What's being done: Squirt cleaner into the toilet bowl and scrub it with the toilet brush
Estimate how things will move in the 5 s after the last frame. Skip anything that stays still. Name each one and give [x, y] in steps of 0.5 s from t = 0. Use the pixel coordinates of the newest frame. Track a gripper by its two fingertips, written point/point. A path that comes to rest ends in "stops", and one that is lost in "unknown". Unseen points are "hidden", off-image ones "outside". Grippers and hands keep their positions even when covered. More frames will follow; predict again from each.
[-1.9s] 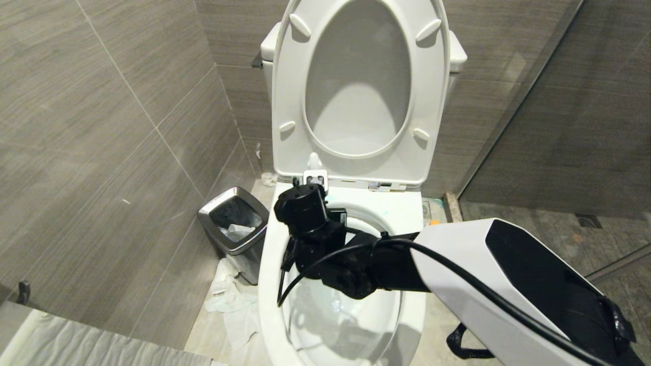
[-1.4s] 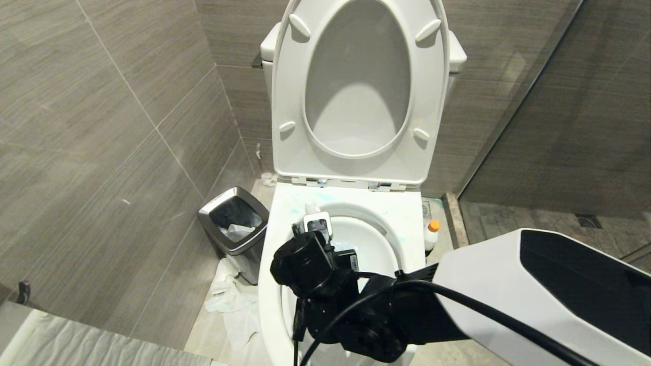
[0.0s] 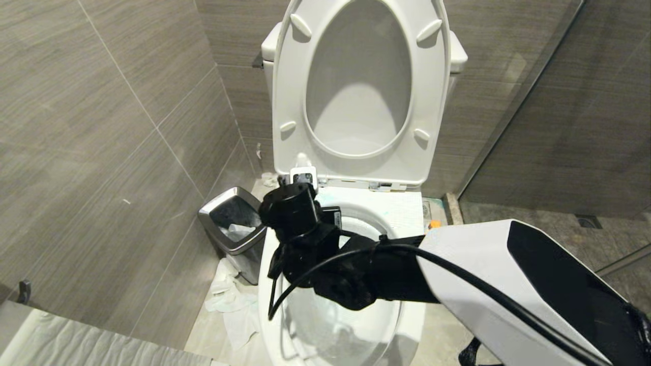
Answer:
white toilet brush with black bristles: [310, 218] [319, 222] [327, 227] [328, 241] [336, 202] [330, 231] [345, 213] [375, 190] [463, 146] [522, 128] [522, 161]
robot's right gripper: [311, 203]/[317, 202] [325, 212]/[330, 212] [334, 213]/[339, 213] [335, 229]/[339, 229] [338, 187]/[343, 187] [334, 222]/[338, 222] [340, 212]/[345, 212] [368, 182]/[376, 181] [462, 119]/[470, 119] [540, 121]/[548, 122] [537, 163]/[543, 164]

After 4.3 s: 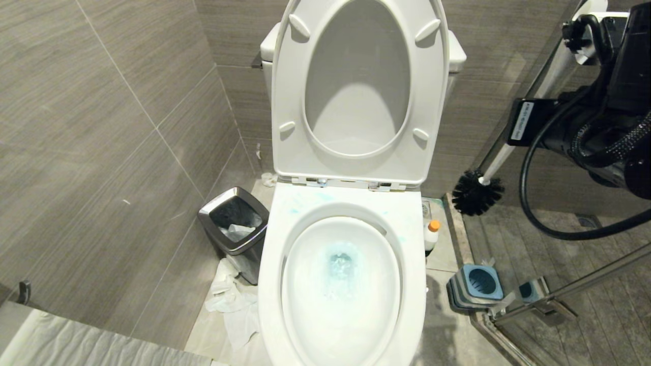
white toilet brush with black bristles: [522, 117] [522, 150] [522, 183] [522, 216] [518, 240] [511, 248] [506, 252] [503, 256] [500, 260] stops
robot's right gripper: [524, 113]/[532, 113] [543, 150]/[550, 151] [526, 180]/[532, 181] [530, 207]/[535, 208] [526, 227]/[532, 228] [519, 237]/[524, 238] [512, 245]/[517, 245] [510, 249]/[514, 250] [501, 249]/[530, 250] [501, 245]/[541, 241] [546, 206]/[608, 198]

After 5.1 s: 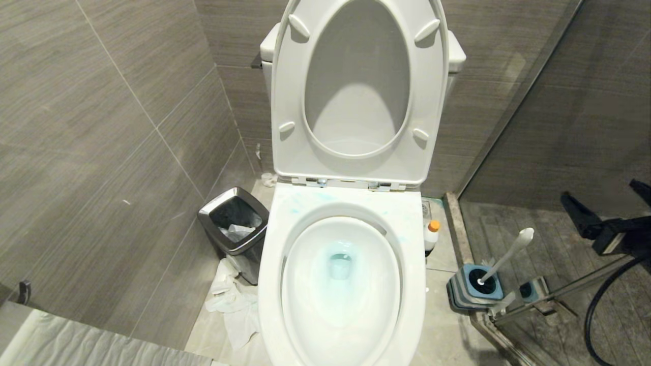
robot's right gripper: [562, 195]/[631, 185] [638, 186]/outside outside outside outside outside outside stops

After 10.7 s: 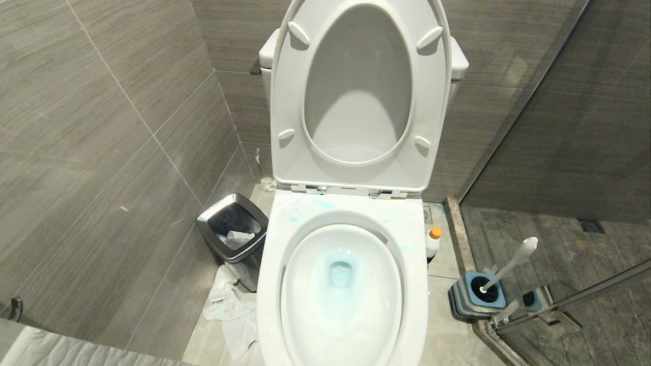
white paper wipe: [85, 354] [85, 354] [85, 354] [85, 354] [52, 241] [16, 120] [54, 77] [90, 38] [123, 31] [154, 31] [158, 19]
robot's left gripper: outside outside outside outside outside outside [85, 68]/[87, 68] [118, 34]/[119, 34] [167, 42]/[168, 42] [176, 32]/[177, 32] [169, 18]/[171, 18]

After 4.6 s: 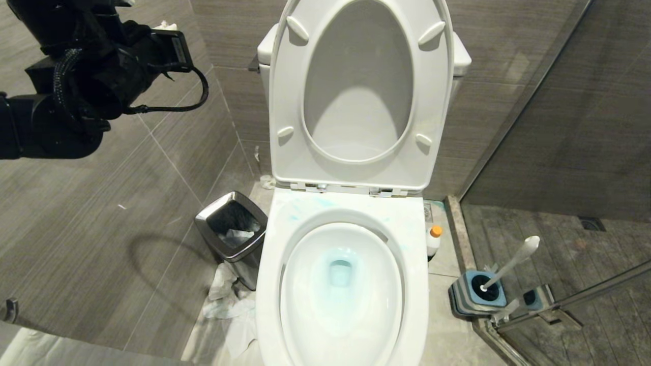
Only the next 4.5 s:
white toilet brush with black bristles: [506, 268] [516, 261] [519, 258] [522, 256] [528, 254] [529, 253] [529, 253] [529, 253] [529, 253] [534, 250]
white paper wipe: [161, 32] [157, 13] hidden hidden hidden hidden hidden hidden hidden hidden
robot's left gripper: [175, 30]/[176, 30] [166, 9]/[168, 9] [171, 16]/[173, 16] outside outside outside outside outside outside outside

